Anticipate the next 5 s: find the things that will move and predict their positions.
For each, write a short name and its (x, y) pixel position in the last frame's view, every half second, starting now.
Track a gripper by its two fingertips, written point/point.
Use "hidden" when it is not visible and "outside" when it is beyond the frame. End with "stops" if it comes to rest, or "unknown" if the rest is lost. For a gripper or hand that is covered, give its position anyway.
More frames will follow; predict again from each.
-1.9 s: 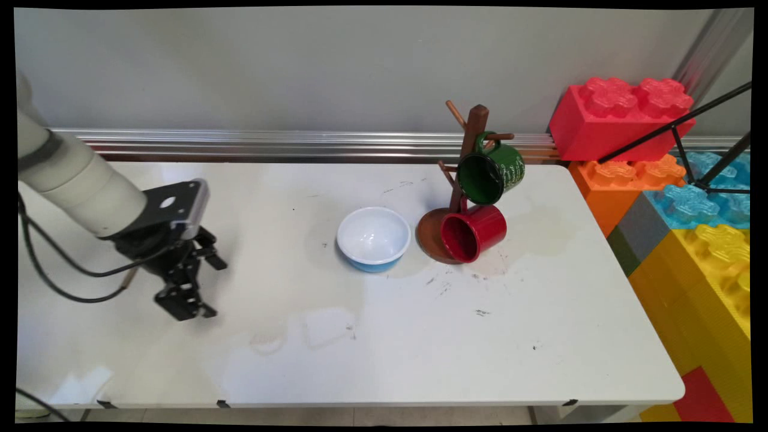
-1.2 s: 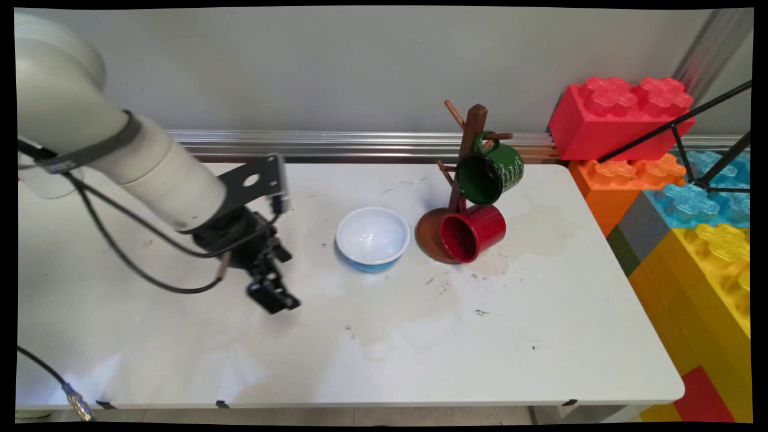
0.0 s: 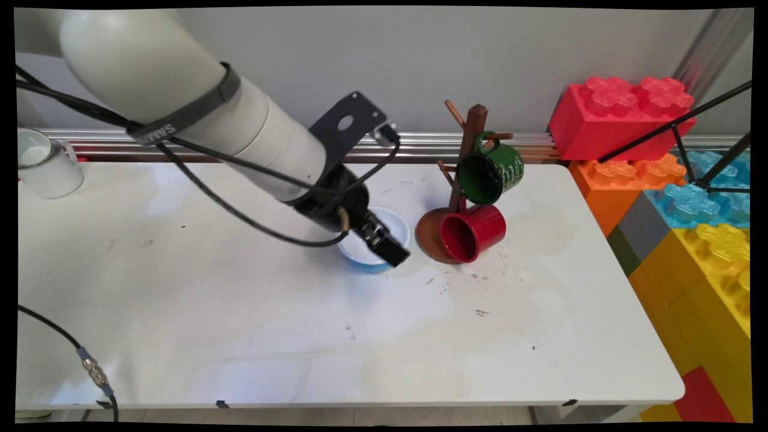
black gripper: (403, 259)/(384, 224) (441, 232)/(417, 202) (474, 213)/(446, 185) (500, 208)/(470, 178) (508, 211)/(476, 177) (516, 213)/(483, 176) (521, 207)/(487, 172) (527, 201)/(492, 167) (538, 190)/(502, 158) (538, 184)/(506, 158) (521, 178)/(506, 161)

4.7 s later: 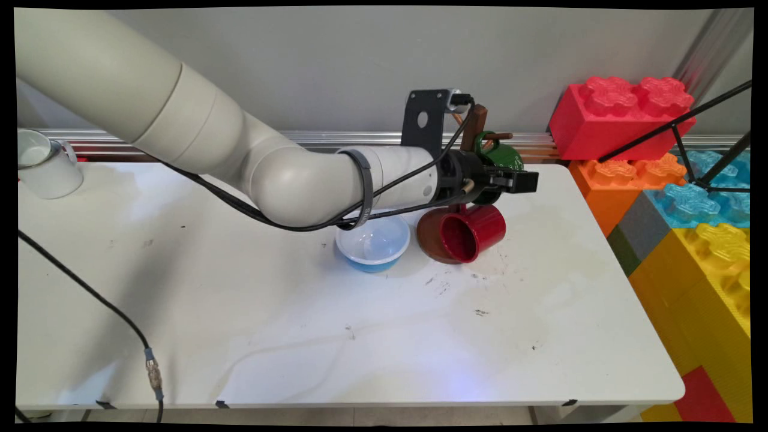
green mug: (491, 173) (490, 173) (489, 172) (495, 171) (513, 170) (529, 171) (533, 183) (514, 195) (500, 204) (467, 228) (421, 258)
black gripper: (536, 182)/(506, 158) (520, 178)/(505, 161) (517, 178)/(502, 161) (521, 178)/(506, 161) (538, 178)/(523, 160) (553, 181)/(537, 162) (554, 197)/(539, 175) (533, 215)/(522, 191) (518, 227)/(508, 203) (477, 253)/(473, 228) (419, 290)/(422, 258)

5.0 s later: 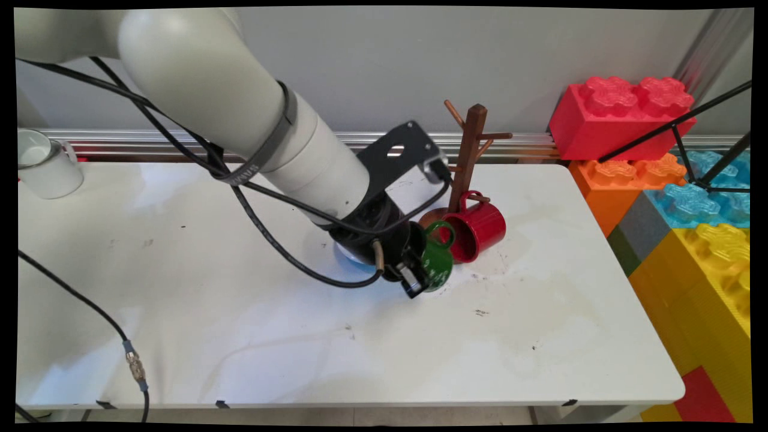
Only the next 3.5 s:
green mug: (421, 258) (399, 274) (380, 285) (366, 290) (351, 295) (349, 299) (353, 303) (356, 307)
black gripper: (419, 290)/(422, 258) (401, 308)/(401, 273) (385, 319)/(383, 283) (372, 323)/(368, 287) (359, 327)/(353, 291) (358, 330)/(352, 291) (361, 334)/(355, 291) (365, 337)/(358, 290)

